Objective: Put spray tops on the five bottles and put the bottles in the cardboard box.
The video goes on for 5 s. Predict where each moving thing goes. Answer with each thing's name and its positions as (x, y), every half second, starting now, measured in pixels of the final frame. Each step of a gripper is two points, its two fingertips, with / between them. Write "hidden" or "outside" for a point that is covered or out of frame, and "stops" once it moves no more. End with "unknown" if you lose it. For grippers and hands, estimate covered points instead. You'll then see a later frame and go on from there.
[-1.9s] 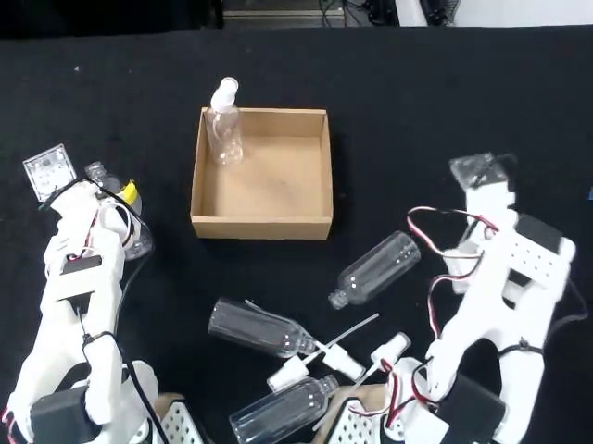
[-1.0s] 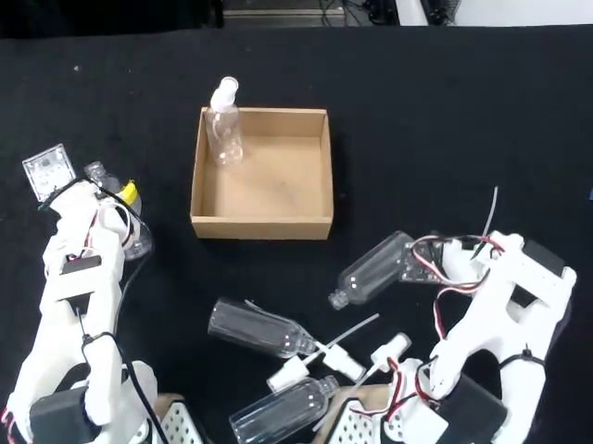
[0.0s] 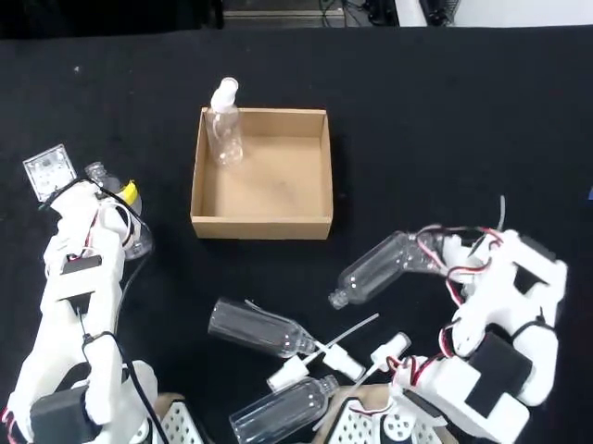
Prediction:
clear plastic bottle: (121, 212) (121, 212) (121, 212) (121, 212) (121, 212) (121, 212) (121, 212) (121, 212) (121, 212) (114, 200) (113, 188)
white spray top with tube: (486, 253) hidden hidden hidden hidden hidden hidden hidden (501, 294) (445, 203) (391, 121)
left gripper: (98, 203)/(132, 181) (98, 203)/(132, 181) (98, 203)/(132, 181) (98, 203)/(132, 181) (98, 203)/(132, 181) (98, 203)/(132, 181) (98, 203)/(132, 181) (98, 203)/(132, 181) (98, 203)/(132, 181) (89, 190)/(125, 168) (86, 176)/(126, 156)
right gripper: (471, 281)/(484, 265) (484, 263)/(498, 259) (487, 250)/(503, 252) (483, 265)/(493, 253) (486, 279)/(498, 266) (496, 273)/(509, 268) (503, 267)/(518, 270) (490, 269)/(505, 267) (492, 255)/(508, 254) (433, 164)/(459, 161) (375, 85)/(412, 80)

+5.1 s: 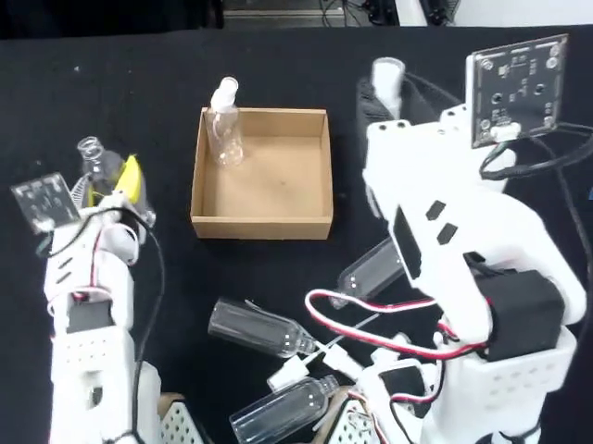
clear plastic bottle: (119, 186) (146, 184) (179, 190) (205, 204) (206, 207) (208, 201) stops
white spray top with tube: (383, 113) (347, 89) (317, 81) (288, 94) (261, 103) (246, 102) (234, 97) (235, 104) (235, 109) (235, 114) (229, 125)
left gripper: (90, 173)/(132, 154) (114, 168)/(164, 154) (153, 166)/(206, 166) (191, 172)/(242, 187) (193, 176)/(242, 190) (191, 172)/(241, 185) stops
right gripper: (364, 80)/(404, 73) (331, 57)/(373, 51) (300, 53)/(347, 47) (270, 73)/(319, 65) (244, 85)/(290, 73) (228, 86)/(270, 70) (214, 83)/(255, 67) (216, 89)/(257, 74) (215, 96)/(257, 79) (214, 102)/(257, 84) (235, 108)/(275, 90)

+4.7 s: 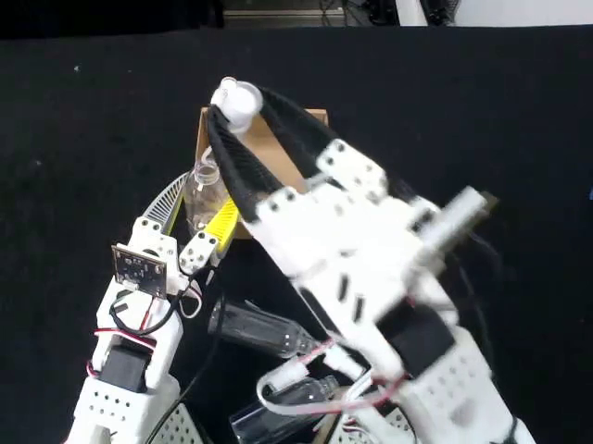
clear plastic bottle: (208, 200) (209, 201) (209, 202) (209, 203) (209, 203) (142, 193) (95, 197) (57, 206) (19, 215) (14, 222) (13, 220)
white spray top with tube: (234, 116) (226, 132) (217, 148) (208, 164) (208, 164) (130, 150) (81, 155) (45, 165) (8, 176) (2, 179) (1, 179)
left gripper: (189, 172)/(239, 185) (190, 173)/(240, 185) (190, 175)/(242, 186) (191, 176)/(243, 186) (191, 176)/(243, 186) (115, 167)/(172, 163) (70, 178)/(120, 166) (38, 194)/(78, 177) (6, 210)/(35, 188) (0, 220)/(32, 197) (0, 217)/(24, 192)
right gripper: (213, 105)/(257, 86) (250, 110)/(288, 93) (287, 116)/(319, 100) (323, 122)/(350, 107) (364, 181)/(389, 181) (372, 194)/(398, 196) stops

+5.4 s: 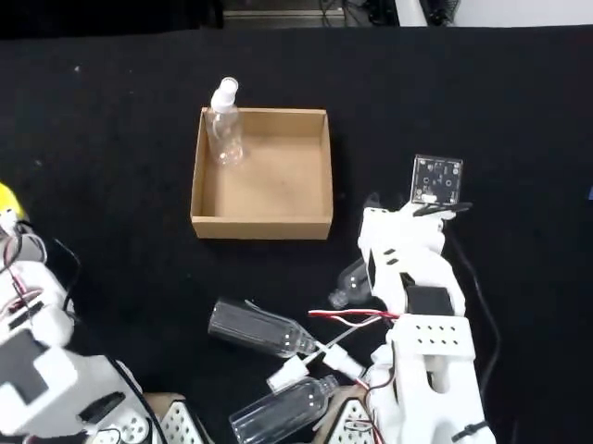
clear plastic bottle: hidden (4, 222) (4, 228) (4, 229) (4, 229) (4, 229) hidden (69, 181) (112, 175) (183, 164) (217, 162)
white spray top with tube: hidden hidden hidden hidden hidden hidden hidden (48, 143) (92, 136) (165, 123) (201, 122)
left gripper: (0, 213)/(0, 181) (0, 228)/(5, 196) (0, 237)/(8, 203) (0, 237)/(13, 200) (0, 231)/(1, 191) (0, 231)/(2, 194) (0, 229)/(1, 195) (17, 180)/(49, 156) (75, 141)/(128, 130) (153, 131)/(204, 128) (192, 129)/(241, 130)

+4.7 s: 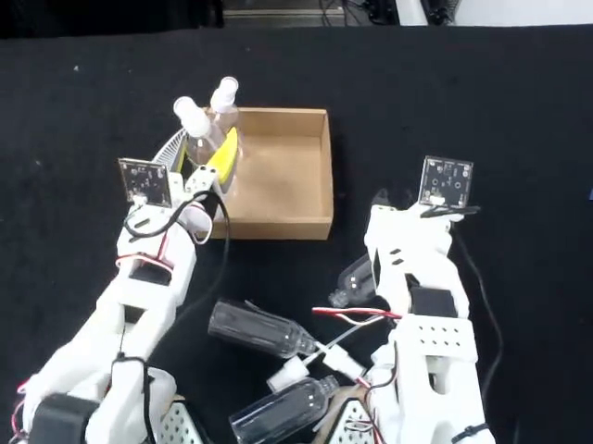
clear plastic bottle: (212, 160) (220, 163) (225, 170) (223, 169) stops
white spray top with tube: (194, 118) (206, 124) (219, 133) (216, 132) (214, 130) (211, 129) (209, 129) (210, 130) (212, 131) stops
left gripper: (184, 127)/(234, 128) (197, 130)/(246, 132) (208, 134)/(250, 140) (205, 133)/(248, 138) (203, 132)/(245, 136) (200, 131)/(242, 135) (198, 130)/(240, 133) (199, 130)/(243, 134) (199, 130)/(247, 135) stops

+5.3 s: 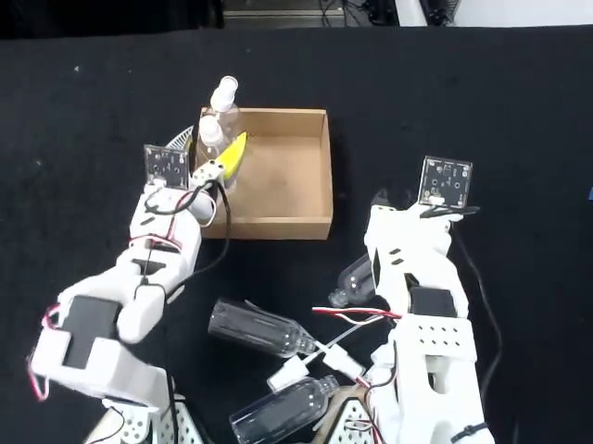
left gripper: (194, 126)/(246, 132) (188, 137)/(241, 142) (187, 144)/(238, 149) (186, 152)/(236, 156) (182, 171)/(232, 172) (183, 220)/(227, 226) (211, 309)/(241, 339) (252, 321)/(266, 359) (259, 322)/(274, 361) (274, 321)/(288, 359) (284, 321)/(298, 358)
right gripper: (382, 191)/(408, 194) (382, 191)/(408, 194) (382, 191)/(408, 194) (382, 191)/(408, 194) (382, 191)/(408, 194) (382, 191)/(408, 194) (388, 190)/(414, 194) (431, 196)/(456, 204) (516, 235)/(537, 251) (552, 287)/(566, 308) (541, 297)/(556, 317)

